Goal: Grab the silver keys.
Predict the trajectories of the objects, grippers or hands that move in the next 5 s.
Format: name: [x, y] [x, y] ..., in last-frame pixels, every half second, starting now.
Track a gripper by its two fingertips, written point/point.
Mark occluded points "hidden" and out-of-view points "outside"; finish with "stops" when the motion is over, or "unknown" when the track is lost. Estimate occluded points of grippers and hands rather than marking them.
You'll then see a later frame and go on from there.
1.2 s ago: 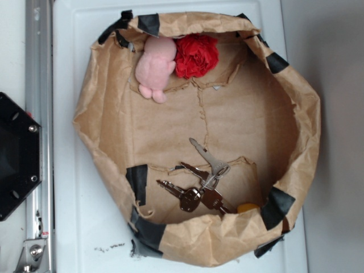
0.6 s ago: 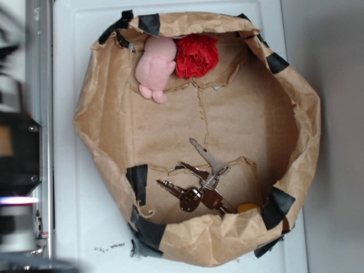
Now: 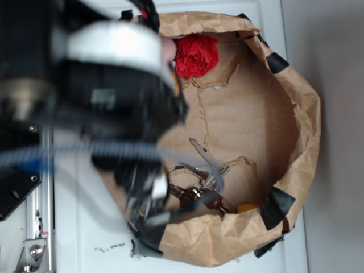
bunch of silver keys: [200, 183] [200, 183] [200, 183] [200, 183] [200, 183] [200, 183] [200, 183] [200, 183] [199, 183] [197, 184] [196, 169]
black robot gripper: [132, 189]/[158, 176] [161, 149]/[188, 135] [171, 156]/[197, 142] [181, 164]/[207, 151] [194, 177]/[221, 165] [197, 185]/[224, 173] [195, 190]/[221, 178] [192, 194]/[218, 181] [189, 192]/[213, 181] [192, 192]/[209, 183] [199, 173]/[207, 169]

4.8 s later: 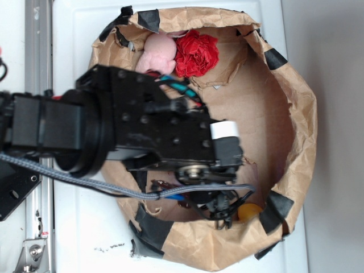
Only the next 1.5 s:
bunch of silver keys: [193, 186] [201, 142] [174, 109] [193, 139]
black robot gripper: [198, 191]/[206, 187] [201, 146]/[210, 141] [172, 110]/[181, 106] [189, 138]/[198, 134]

